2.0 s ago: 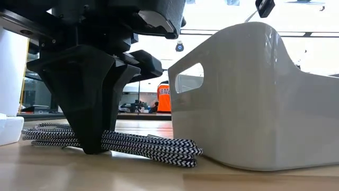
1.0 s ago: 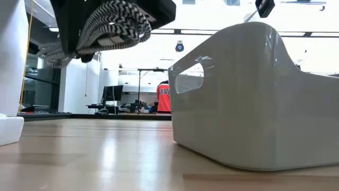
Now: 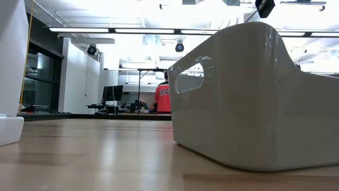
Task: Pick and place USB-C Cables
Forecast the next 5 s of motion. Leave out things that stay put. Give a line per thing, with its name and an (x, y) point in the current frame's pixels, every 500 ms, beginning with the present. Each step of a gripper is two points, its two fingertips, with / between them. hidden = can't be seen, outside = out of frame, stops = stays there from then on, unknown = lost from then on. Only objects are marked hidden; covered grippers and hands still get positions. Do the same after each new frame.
black-and-white braided cable bundle: hidden hidden hidden hidden hidden hidden (232, 5) (243, 36) (253, 67) (260, 85) hidden
light gray plastic bin: (261, 105) (261, 105) (261, 105) (261, 105) (261, 105) (261, 105) (261, 105) (255, 105) (249, 105) (244, 105) (240, 105)
robot's left gripper: outside outside outside outside outside outside outside (261, 36)/(261, 36) (238, 75)/(238, 75) (223, 88)/(223, 88) (223, 91)/(229, 84)

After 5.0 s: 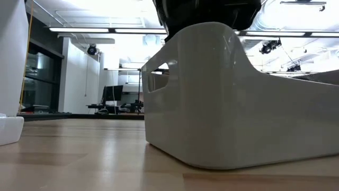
robot's left gripper: (224, 90)/(229, 83) (243, 61)/(258, 39) outside outside outside outside outside outside outside outside (87, 18)/(87, 18)

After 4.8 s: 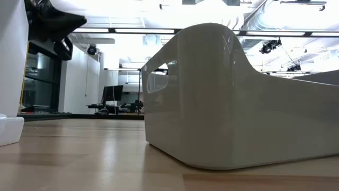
robot's left gripper: (90, 6)/(90, 6) (87, 28)/(87, 28) stops
robot's right gripper: outside outside outside outside outside (269, 23)/(269, 23) (263, 51)/(263, 51) stops

